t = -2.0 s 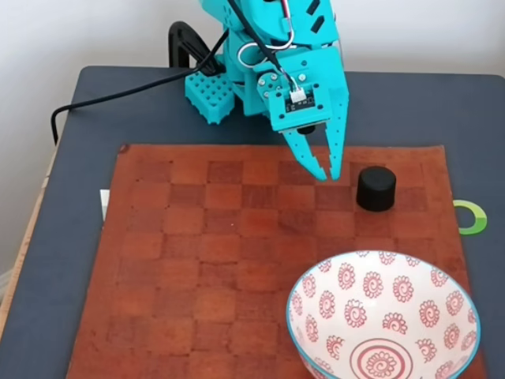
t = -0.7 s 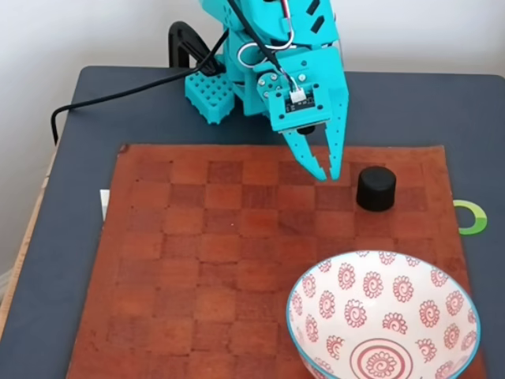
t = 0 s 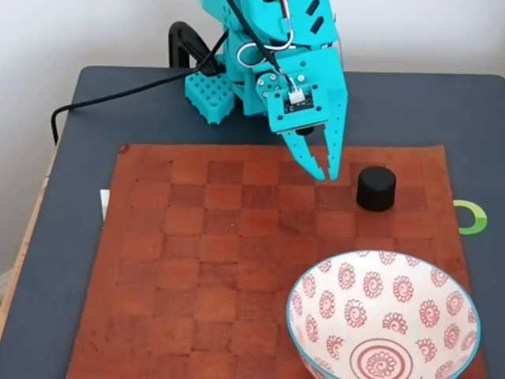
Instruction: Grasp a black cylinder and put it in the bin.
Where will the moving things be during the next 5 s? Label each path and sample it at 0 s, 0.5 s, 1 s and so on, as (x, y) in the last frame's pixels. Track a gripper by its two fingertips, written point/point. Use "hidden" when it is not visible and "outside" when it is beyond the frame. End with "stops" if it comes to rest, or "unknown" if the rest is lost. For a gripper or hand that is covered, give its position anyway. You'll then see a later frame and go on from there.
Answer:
black cylinder: (376, 189) (376, 189) (376, 189) (376, 189) (376, 189) (376, 189) (376, 189) (382, 184) (393, 175) (396, 177) (385, 193)
gripper: (331, 178)/(331, 178) (334, 169)/(334, 169) (337, 126)/(337, 126) (356, 125)/(356, 125) (393, 145)/(368, 150) (413, 161)/(368, 171) (410, 179)/(366, 187) (405, 187)/(378, 191) (420, 190)/(391, 195) (421, 172)/(391, 178) (414, 200)/(382, 208)

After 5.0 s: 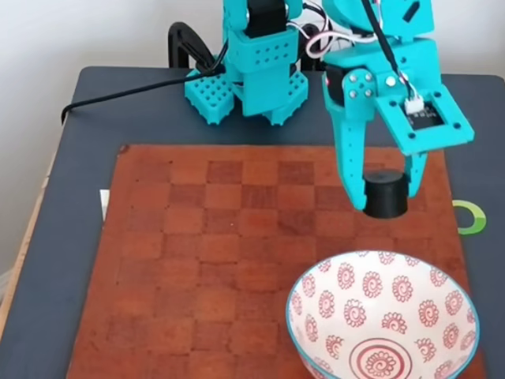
black cylinder: (385, 193) (401, 281) (383, 351) (377, 361) (374, 365) stops
gripper: (414, 200)/(382, 208) (439, 280)/(406, 288) (429, 295)/(380, 308) (407, 261)/(397, 263) (392, 189)/(392, 189) (369, 130)/(369, 130) (340, 89)/(340, 89) (334, 113)/(334, 113) (328, 137)/(328, 137) (327, 150)/(327, 150) (320, 168)/(320, 168)

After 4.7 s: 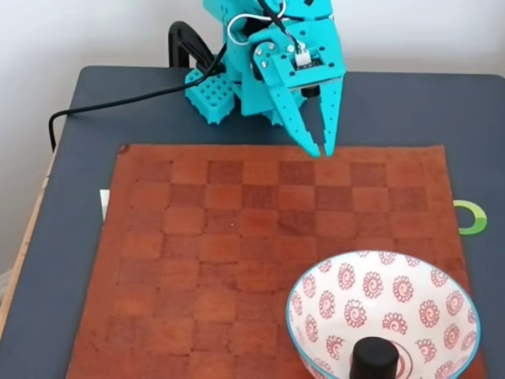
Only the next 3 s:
gripper: (326, 155)/(326, 155) (320, 173)/(320, 173) (318, 181)/(318, 181) stops

